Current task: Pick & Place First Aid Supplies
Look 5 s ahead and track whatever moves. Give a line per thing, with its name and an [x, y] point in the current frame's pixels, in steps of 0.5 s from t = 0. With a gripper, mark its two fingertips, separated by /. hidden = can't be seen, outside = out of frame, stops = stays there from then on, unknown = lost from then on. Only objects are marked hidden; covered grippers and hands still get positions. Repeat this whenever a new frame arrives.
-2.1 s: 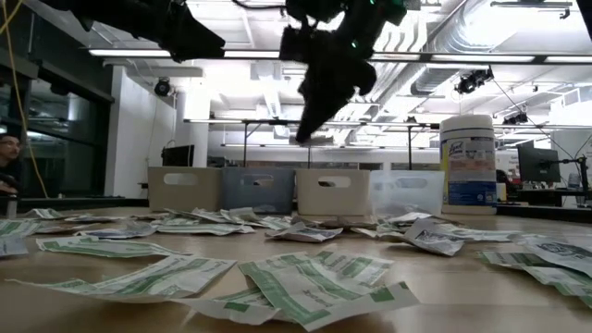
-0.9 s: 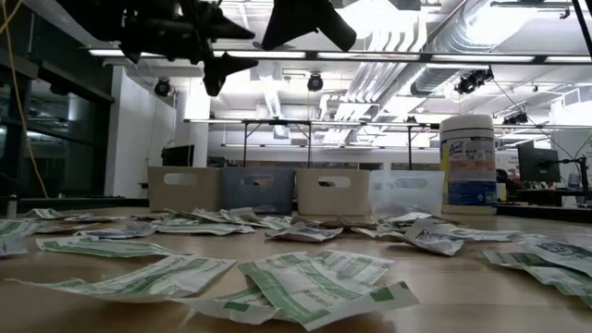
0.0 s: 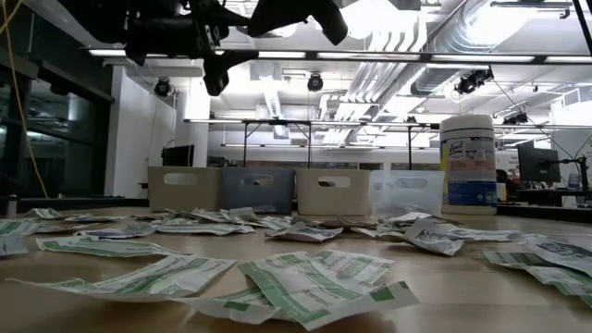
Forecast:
robot's left gripper: [257, 52]/[252, 22] [267, 54]/[261, 24] [265, 48]/[259, 20] [263, 39]/[261, 31] [262, 35]/[262, 35] [263, 40]/[263, 40] [240, 75]/[240, 75] [212, 142]/[212, 142] [201, 173]/[203, 172] [204, 167]/[208, 162] [212, 122]/[214, 118]
robot's right gripper: [253, 33]/[253, 33] [249, 29]/[249, 29] [249, 30]/[249, 30] [248, 32]/[248, 32] [250, 33]/[250, 33] [255, 40]/[250, 31] [272, 53]/[275, 42] [280, 67]/[294, 65] [284, 72]/[298, 70] [294, 82]/[307, 81] [364, 103]/[373, 104]

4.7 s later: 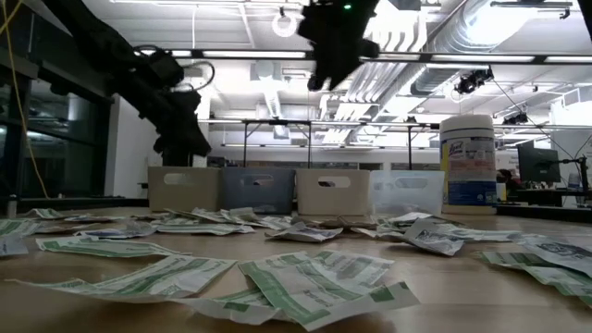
green and white bandage packet: [423, 221] [423, 221] [423, 221] [423, 221] [423, 221] [430, 216] [443, 197] [438, 154] [395, 112] [357, 83] [366, 105]
robot's left gripper: [206, 151]/[210, 147] [219, 105]/[220, 100] [226, 90]/[225, 84] [225, 91]/[225, 85] [225, 91]/[225, 85] [225, 91]/[225, 85] [225, 90]/[225, 84] [226, 87]/[225, 80] [242, 59]/[239, 52] [278, 56]/[274, 48] [279, 41]/[275, 32]
robot's right gripper: [320, 88]/[332, 89] [388, 122]/[394, 124] [459, 161]/[446, 162] [458, 204]/[441, 200] [470, 223]/[450, 217] [475, 238]/[458, 233] [473, 234]/[472, 234] [472, 185]/[472, 185] [419, 140]/[419, 140] [346, 99]/[346, 99] [358, 126]/[358, 126]

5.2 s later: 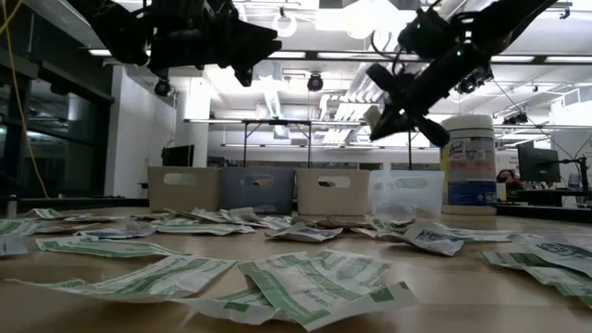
green and white bandage packet: [376, 121] [401, 143] [402, 180] [401, 209] stops
robot's left gripper: [279, 41]/[275, 32] [279, 42]/[276, 32] [280, 44]/[277, 33] [281, 47]/[279, 37] [281, 47]/[278, 36] [264, 27]/[263, 17] [231, 35]/[233, 28] [219, 0]/outside outside outside [154, 2]/outside
robot's right gripper: [371, 140]/[371, 140] [397, 158]/[397, 158] [400, 160]/[404, 162] [388, 149]/[400, 159] [378, 137]/[388, 149] [370, 100]/[376, 112] [385, 52]/[389, 65] [393, 29]/[398, 42] [361, 34]/[368, 48] [407, 114]/[414, 121] [388, 191]/[409, 194]

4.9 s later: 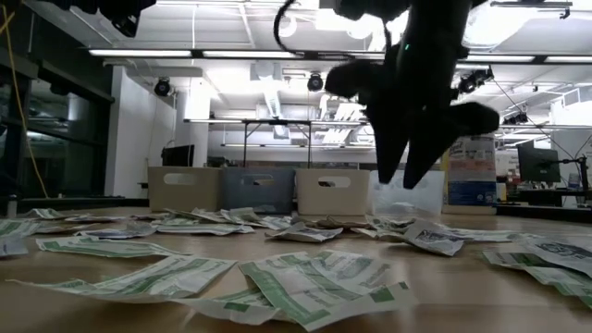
robot's left gripper: outside [153, 2]/outside [152, 1]/outside [156, 11]/[146, 0] [158, 15]/[148, 4] [199, 46]/[192, 37] [248, 70]/[240, 61] [281, 97]/[274, 87] [302, 112]/[296, 102] [328, 128]/[323, 117] [343, 141]/[339, 131]
robot's right gripper: [388, 181]/[408, 185] [389, 195]/[409, 197] [404, 202]/[412, 199] [408, 202]/[411, 199] [417, 173]/[427, 177] [436, 186]/[436, 186] [427, 191]/[427, 191] [421, 201]/[421, 201] [423, 196]/[423, 196] [428, 207]/[428, 207] [425, 212]/[425, 212]

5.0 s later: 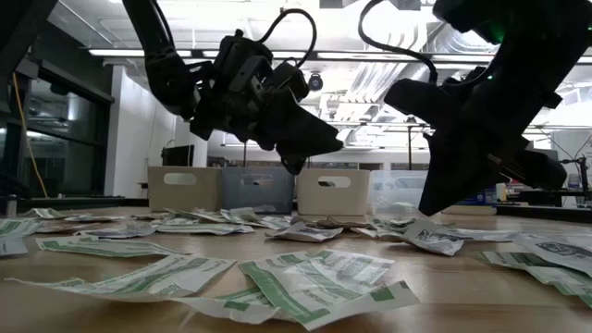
small white wipe packet: [405, 226] [408, 217] [409, 214] [407, 214] [404, 213] [403, 213] [403, 214] [404, 212] [405, 210] [410, 197] [421, 169]
robot's left gripper: [343, 141]/[339, 131] [355, 152]/[353, 142] [385, 168]/[385, 153] [378, 195]/[382, 180] [387, 201]/[393, 190] [393, 215]/[400, 204] [399, 208]/[405, 196] [399, 202]/[400, 198] [400, 200]/[400, 200] [403, 192]/[403, 192] [412, 160]/[412, 160]
robot's right gripper: [425, 212]/[425, 212] [434, 227]/[434, 227] [436, 228]/[436, 228] [434, 228]/[434, 228] [430, 227]/[430, 227] [424, 224]/[424, 224] [424, 225]/[424, 225] [424, 225]/[424, 225] [424, 223]/[425, 223] [420, 174]/[427, 179] [422, 131]/[429, 137]

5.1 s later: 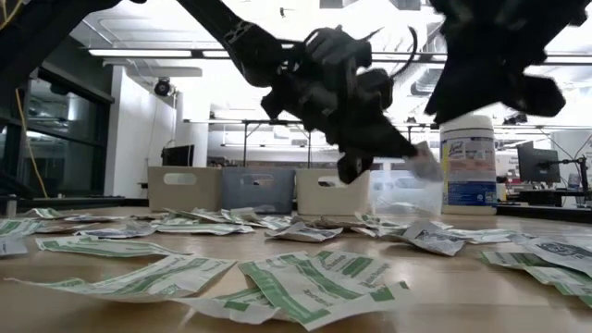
small white wipe packet: [424, 163] [388, 90] [292, 82] [225, 130] [205, 160] hidden hidden hidden hidden hidden hidden
robot's left gripper: [413, 146]/[413, 146] [377, 76]/[377, 76] [285, 77]/[285, 77] [224, 126]/[224, 126] [203, 156]/[203, 156] [198, 173]/[198, 172] [197, 175]/[196, 172] [200, 150]/[200, 147] [209, 110]/[208, 107] [193, 92]/[190, 89] [192, 72]/[190, 67]
robot's right gripper: [428, 115]/[434, 122] [434, 53]/[436, 58] [447, 12]/[447, 17] [440, 10]/[441, 14] [432, 14]/[433, 16] [426, 25]/[427, 27] [418, 38]/[419, 39] [418, 39]/[418, 40] [432, 58]/[433, 60] [471, 98]/[472, 99] [511, 158]/[519, 161]

